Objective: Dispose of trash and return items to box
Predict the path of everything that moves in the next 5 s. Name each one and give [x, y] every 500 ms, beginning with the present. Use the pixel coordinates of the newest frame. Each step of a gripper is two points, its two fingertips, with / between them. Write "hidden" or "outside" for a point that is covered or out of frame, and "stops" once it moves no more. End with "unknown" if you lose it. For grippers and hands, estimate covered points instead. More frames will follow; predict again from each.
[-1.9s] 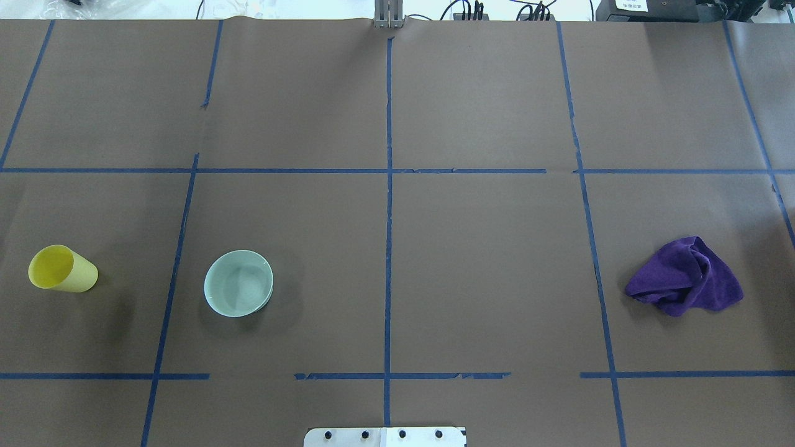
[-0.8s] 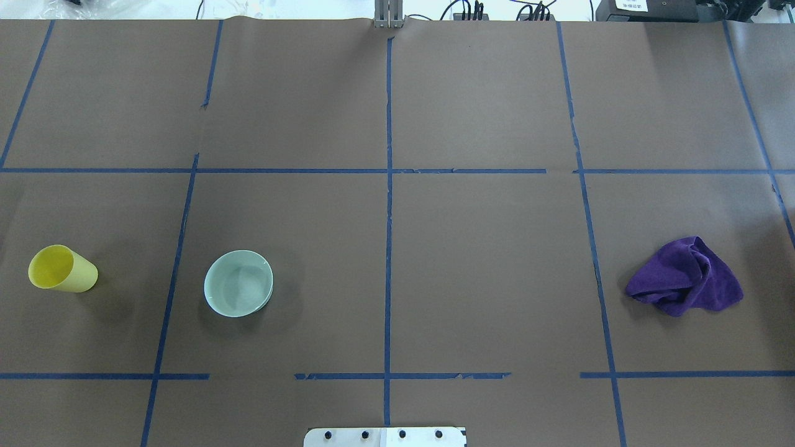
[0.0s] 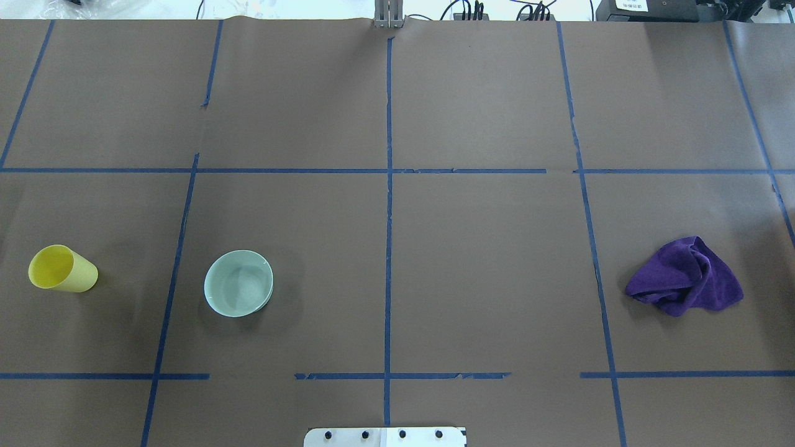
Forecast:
yellow cup: [63, 269] [63, 269] [63, 269] [63, 269] [61, 269] [56, 267] [49, 260] [39, 243] [9, 187] hidden hidden
left gripper: outside [36, 240]/[22, 237] [53, 256]/[42, 252] [61, 269]/[52, 265] [49, 269]/[43, 269] [42, 267]/[37, 267] [35, 261]/[30, 260] [24, 243]/[19, 243] outside outside outside
right gripper: outside outside outside outside outside outside outside [733, 195]/[742, 181] [694, 224]/[699, 212] [670, 257]/[674, 246] [671, 273]/[673, 265]

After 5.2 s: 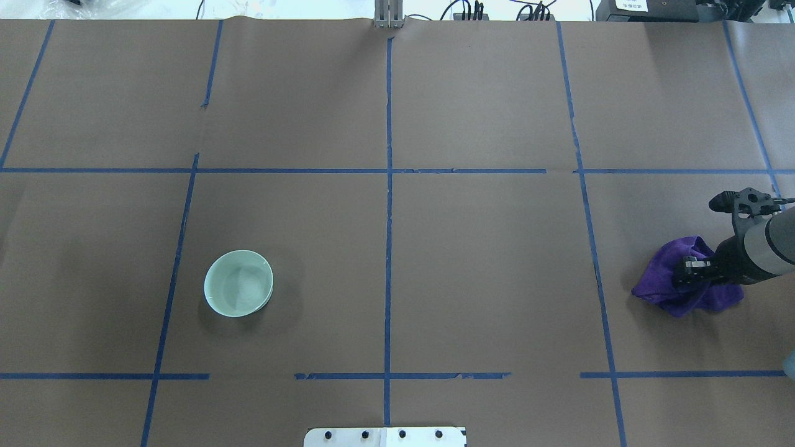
purple cloth: [687, 278] [686, 279] [707, 257] [731, 232] [761, 222] [791, 217] hidden hidden hidden hidden hidden
right gripper: [674, 277]/[676, 271] [695, 275]/[696, 268] [723, 253]/[724, 247] [752, 229]/[753, 223] outside outside outside outside outside outside outside

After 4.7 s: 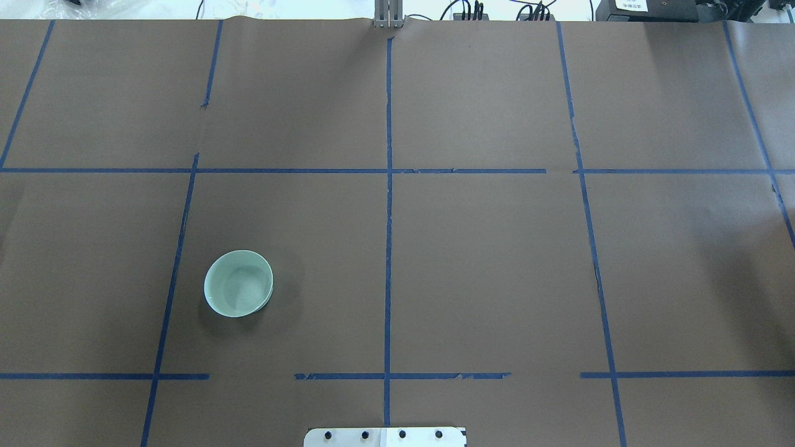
pale green bowl: [238, 283] [238, 283] [238, 283] [238, 283] [238, 283] [238, 283] [240, 282] [248, 277] [249, 267] [203, 212] [118, 180]
left gripper: outside outside [73, 202]/[58, 194] [126, 231]/[114, 222] [193, 257]/[185, 248] [221, 267]/[217, 259] [231, 279]/[230, 271] [230, 277]/[232, 270] [223, 269]/[227, 262] [173, 218]/[175, 213] [88, 182]/[86, 178]

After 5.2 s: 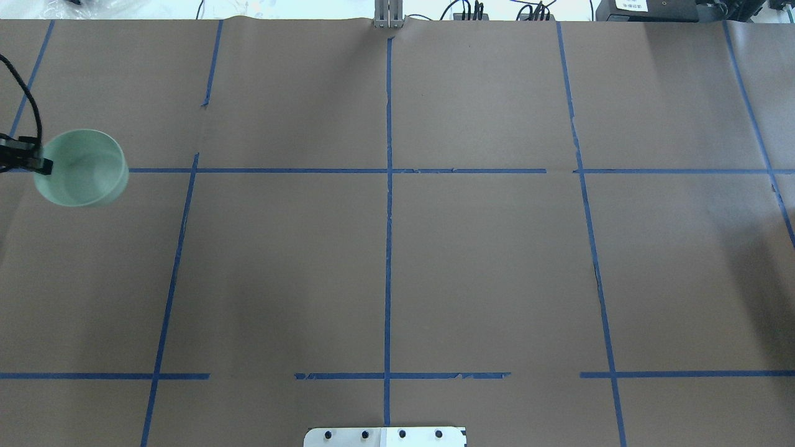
pale green bowl: [81, 168] [1, 150] hidden hidden hidden hidden hidden hidden hidden hidden hidden

